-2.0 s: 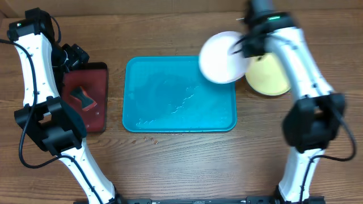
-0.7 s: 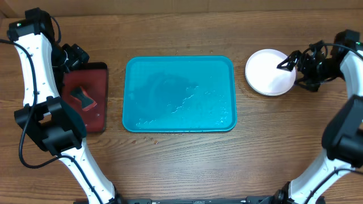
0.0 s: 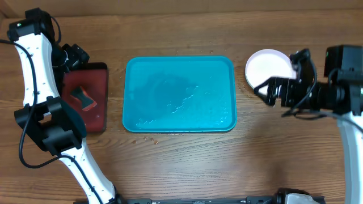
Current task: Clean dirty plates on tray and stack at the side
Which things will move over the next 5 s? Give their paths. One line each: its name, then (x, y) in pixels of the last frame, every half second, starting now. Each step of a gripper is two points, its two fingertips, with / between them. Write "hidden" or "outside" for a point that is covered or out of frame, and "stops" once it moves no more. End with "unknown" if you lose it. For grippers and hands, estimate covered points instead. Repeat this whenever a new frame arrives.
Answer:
robot's right gripper: (255, 94)/(278, 95) (253, 102)/(277, 103) (242, 99)/(265, 94) (234, 125)/(256, 109) (238, 131)/(263, 113) (251, 121)/(281, 111) (265, 115)/(297, 112) (269, 114)/(300, 114) stops

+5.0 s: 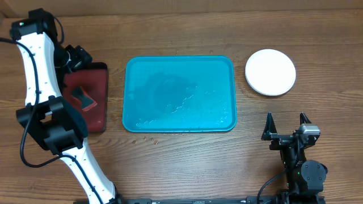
robot's left gripper: (69, 86)/(90, 67) (97, 52)/(126, 43) (100, 85)/(130, 82) (88, 105)/(121, 101) (101, 116)/(133, 116) (99, 115)/(130, 114) (101, 117)/(132, 118) (100, 120)/(130, 119) stops

